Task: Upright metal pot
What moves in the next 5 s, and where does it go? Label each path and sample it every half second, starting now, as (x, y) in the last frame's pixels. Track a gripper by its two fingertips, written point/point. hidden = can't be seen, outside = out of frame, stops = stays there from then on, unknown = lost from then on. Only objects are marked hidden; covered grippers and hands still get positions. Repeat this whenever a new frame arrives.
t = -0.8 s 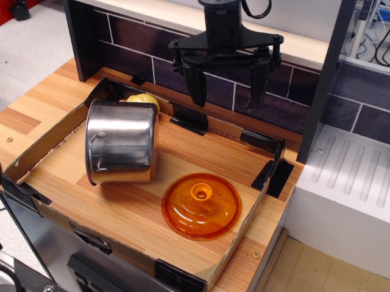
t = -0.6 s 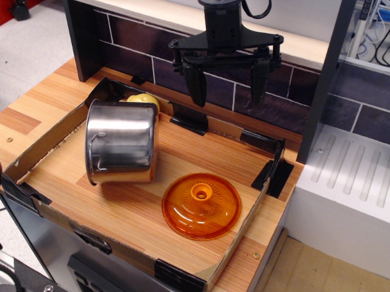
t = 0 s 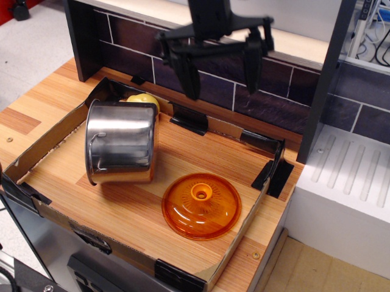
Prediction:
stainless steel pot: (121, 142) (121, 142) (121, 142) (121, 142) (121, 142) (121, 145) (121, 145) (121, 143) (127, 138) (112, 133) (82, 129)
black two-finger gripper: (193, 99)/(252, 93) (143, 82)/(203, 74) (77, 85)/(131, 85) (46, 97)/(89, 104) (49, 104)/(85, 113) (61, 128)/(101, 138) (71, 142)/(110, 152) (74, 155)/(112, 165) (83, 159)/(107, 166) (70, 158)/(91, 163) (42, 154)/(67, 160)

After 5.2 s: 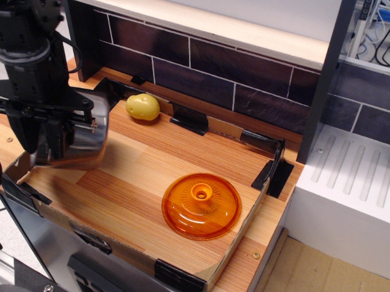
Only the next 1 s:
stainless steel pot: (71, 127) (69, 133) (67, 139)
black two-finger gripper: (31, 153)/(58, 158) (48, 154)/(76, 160) (64, 156)/(95, 161)

